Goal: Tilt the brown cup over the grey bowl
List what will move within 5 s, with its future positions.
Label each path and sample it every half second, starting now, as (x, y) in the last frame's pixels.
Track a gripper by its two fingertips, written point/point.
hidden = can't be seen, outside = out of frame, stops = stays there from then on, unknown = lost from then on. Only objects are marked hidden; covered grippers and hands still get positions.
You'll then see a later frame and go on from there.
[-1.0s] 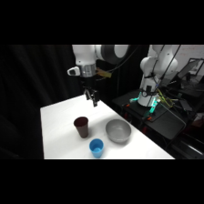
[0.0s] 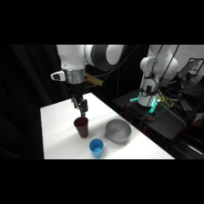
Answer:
brown cup: (82, 127) (82, 127) (82, 127) (82, 127) (80, 124) (78, 113) (87, 107) (105, 109) (119, 112) (120, 111) (119, 108)
gripper: (76, 107)/(83, 116) (75, 115)/(80, 125) (80, 123)/(85, 133) (84, 129)/(85, 134) (81, 127)/(81, 127) (78, 112)/(78, 113) (88, 108)/(88, 108) (108, 106)/(109, 106) (123, 107)/(124, 106) (120, 103)/(120, 102) (119, 95)/(119, 95)

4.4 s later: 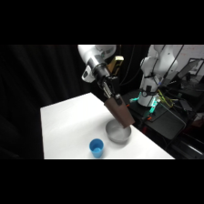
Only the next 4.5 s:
brown cup: (120, 112) (119, 109) (119, 105) (110, 107) (96, 107) (81, 105) (78, 111) (78, 119) (79, 122) (80, 124)
gripper: (120, 104)/(121, 104) (119, 97)/(119, 96) (119, 93)/(119, 92) (112, 100)/(112, 100) (99, 102)/(99, 102) (83, 103)/(83, 103) (79, 111)/(79, 112) (78, 122)/(78, 122) (80, 125)/(80, 125) (79, 121)/(80, 126)

